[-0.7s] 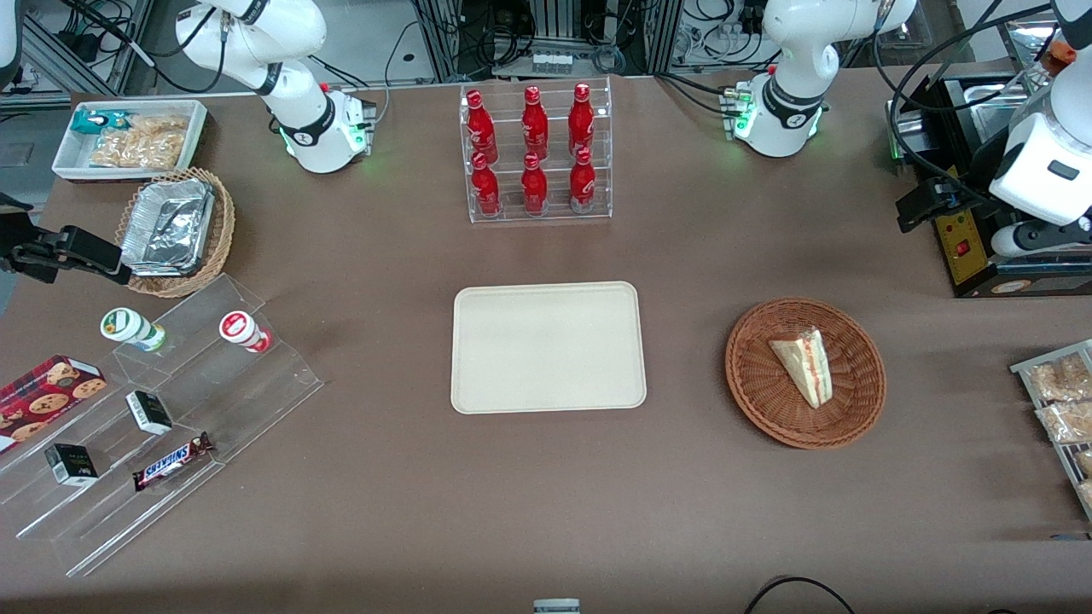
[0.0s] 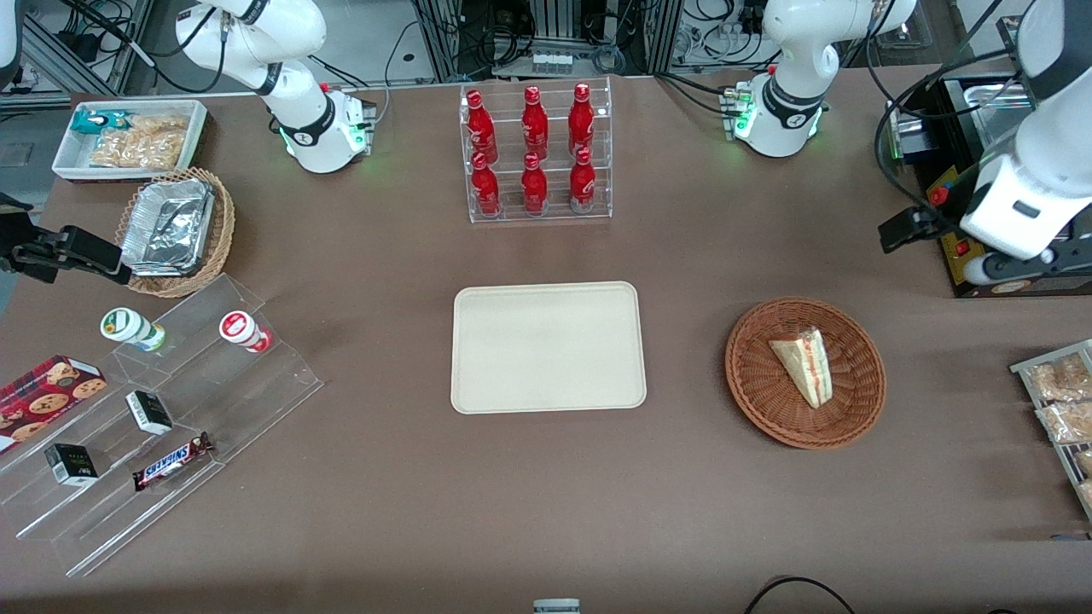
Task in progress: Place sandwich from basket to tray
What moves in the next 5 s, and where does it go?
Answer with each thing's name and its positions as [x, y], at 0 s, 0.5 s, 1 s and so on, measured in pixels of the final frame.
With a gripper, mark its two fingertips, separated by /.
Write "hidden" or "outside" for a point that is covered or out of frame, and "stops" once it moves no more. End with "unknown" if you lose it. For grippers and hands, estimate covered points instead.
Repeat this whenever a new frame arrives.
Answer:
wrapped triangular sandwich: [804, 367] [804, 367] [804, 367] [804, 367] [805, 371] [806, 375] [728, 354] [626, 347] [599, 348] [577, 349] [555, 351]
gripper: [887, 246]/[954, 233] [839, 304]/[892, 292] [809, 336]/[850, 312] [789, 358]/[824, 332] [789, 358]/[806, 345] [810, 356]/[818, 351] [723, 321]/[731, 320] [622, 307]/[631, 306] [569, 327]/[578, 325] [542, 320]/[558, 317] [545, 342]/[588, 330]

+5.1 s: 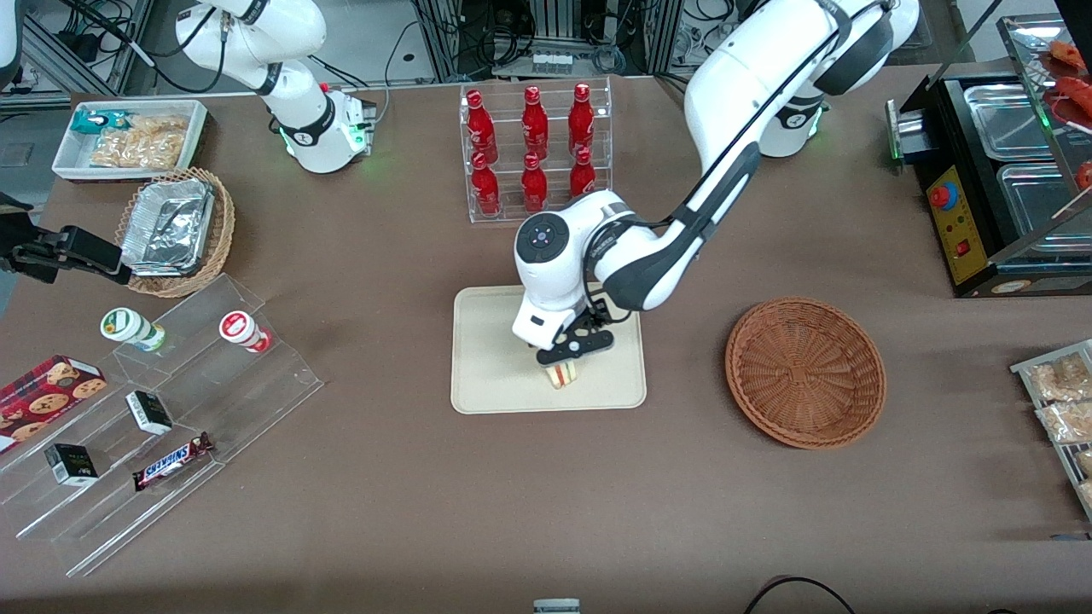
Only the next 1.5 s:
gripper: [549, 345]/[593, 332] [652, 363]/[703, 337] [799, 340]/[859, 320] [878, 271]/[945, 256]

